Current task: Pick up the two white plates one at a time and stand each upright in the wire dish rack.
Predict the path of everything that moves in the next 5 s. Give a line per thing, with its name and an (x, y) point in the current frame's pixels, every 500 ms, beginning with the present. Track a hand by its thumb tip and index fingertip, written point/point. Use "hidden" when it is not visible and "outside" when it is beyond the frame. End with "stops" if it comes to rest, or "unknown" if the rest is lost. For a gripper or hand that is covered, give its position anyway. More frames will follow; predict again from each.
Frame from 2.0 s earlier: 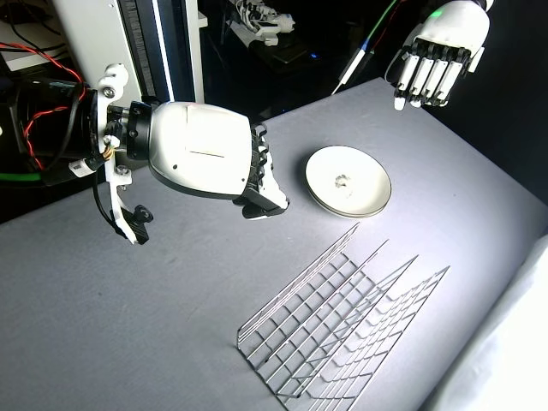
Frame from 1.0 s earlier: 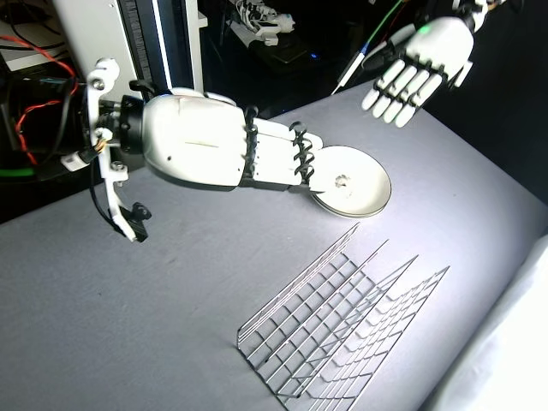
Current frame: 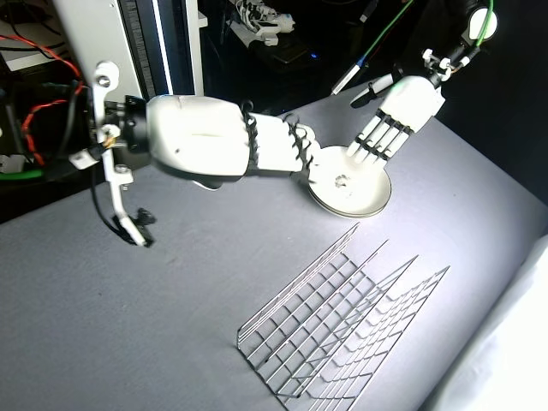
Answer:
white plate: (348, 180) (348, 180) (348, 180) (347, 181) (337, 184) stops
left robot hand: (216, 185)/(314, 142) (245, 170)/(342, 118) (245, 173)/(343, 119) (250, 175)/(344, 114) (250, 176)/(343, 124) (242, 182)/(328, 142) (250, 187)/(326, 163) (276, 204)/(334, 171) (309, 205)/(342, 179) (318, 203)/(344, 179) (321, 199)/(345, 178)
right robot hand: (352, 105)/(348, 154) (349, 114)/(347, 164) (351, 116)/(348, 165) (347, 119)/(344, 167) (330, 118)/(324, 170) (319, 125)/(313, 173) (319, 124)/(314, 173) (319, 123)/(314, 173) (318, 123)/(314, 173) (323, 118)/(322, 168) (331, 110)/(332, 162)

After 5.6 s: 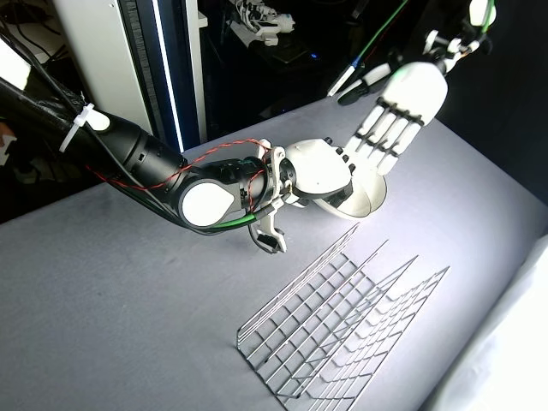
white plate: (336, 183) (345, 176) (354, 168) (363, 161) (377, 166) (390, 170) (391, 199) (366, 270) (344, 308) (329, 333) (325, 340)
left robot hand: (325, 194)/(345, 176) (332, 179)/(358, 161) (339, 163)/(372, 147) (346, 147)/(385, 133) (360, 148)/(399, 133) (374, 150)/(413, 133) (377, 171)/(424, 158) (351, 235)/(401, 231) (330, 274)/(370, 283) (311, 293)/(362, 313) (320, 277)/(428, 313)
right robot hand: (339, 102)/(344, 154) (359, 99)/(366, 155) (378, 97)/(389, 156) (397, 94)/(411, 157) (394, 96)/(407, 156) (390, 98)/(403, 154) (377, 109)/(387, 160) (356, 120)/(367, 167) (353, 122)/(360, 172) (354, 123)/(363, 174) (356, 123)/(365, 175)

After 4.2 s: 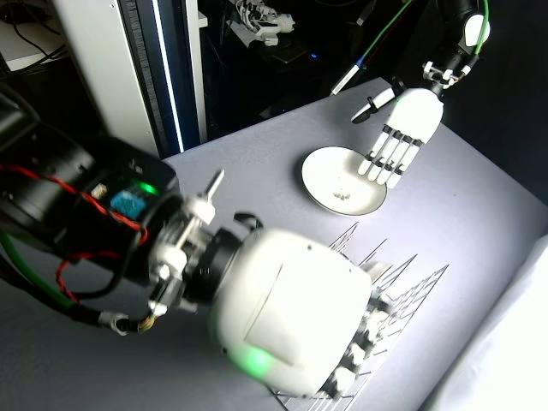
white plate: (335, 323) (325, 339) stops
white plate: (344, 181) (344, 181) (344, 181) (347, 180) (354, 180) (357, 180) (360, 178) (360, 179) (360, 180) (358, 179) (354, 174)
left robot hand: (319, 289)/(360, 298) (306, 295)/(364, 324) (330, 265)/(471, 307) (330, 182)/(437, 150) (288, 193)/(384, 148) (286, 195)/(371, 154) (303, 195)/(377, 161) (319, 192)/(376, 166) (335, 188)/(372, 170) (342, 182)/(369, 168) (343, 173)/(368, 159)
right robot hand: (353, 122)/(360, 173) (355, 123)/(365, 175) (356, 123)/(365, 175) (353, 123)/(361, 174) (349, 125)/(361, 175) (348, 126)/(361, 176) (348, 126)/(362, 176) (348, 126)/(362, 176) (348, 125)/(362, 176) (352, 124)/(365, 173) (368, 118)/(386, 166)

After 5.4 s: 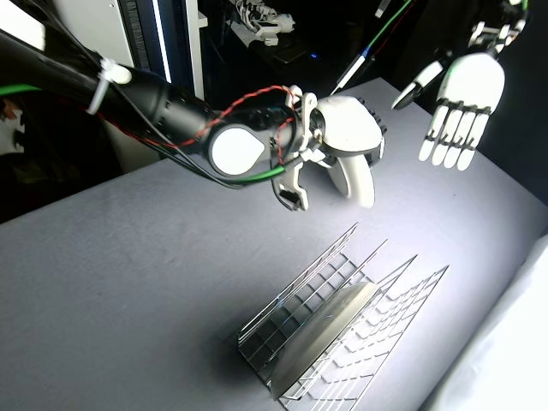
white plate: (350, 166) (355, 148) (378, 157) (386, 171) (372, 213) (358, 240) (353, 250) stops
left robot hand: (341, 163)/(368, 147) (346, 141)/(377, 126) (364, 140)/(400, 126) (373, 148)/(413, 140) (359, 188)/(401, 184) (346, 213)/(388, 213) (344, 222)/(404, 224) (348, 223)/(439, 227) (355, 211)/(472, 210) (336, 159)/(428, 127) (297, 144)/(382, 95)
right robot hand: (394, 108)/(422, 159) (396, 84)/(423, 134) (398, 86)/(419, 148) (400, 92)/(428, 153) (398, 100)/(429, 155) (396, 103)/(428, 156) (398, 107)/(433, 160) (402, 113)/(440, 166) (406, 118)/(447, 170) (405, 117)/(446, 170) (394, 106)/(416, 147)

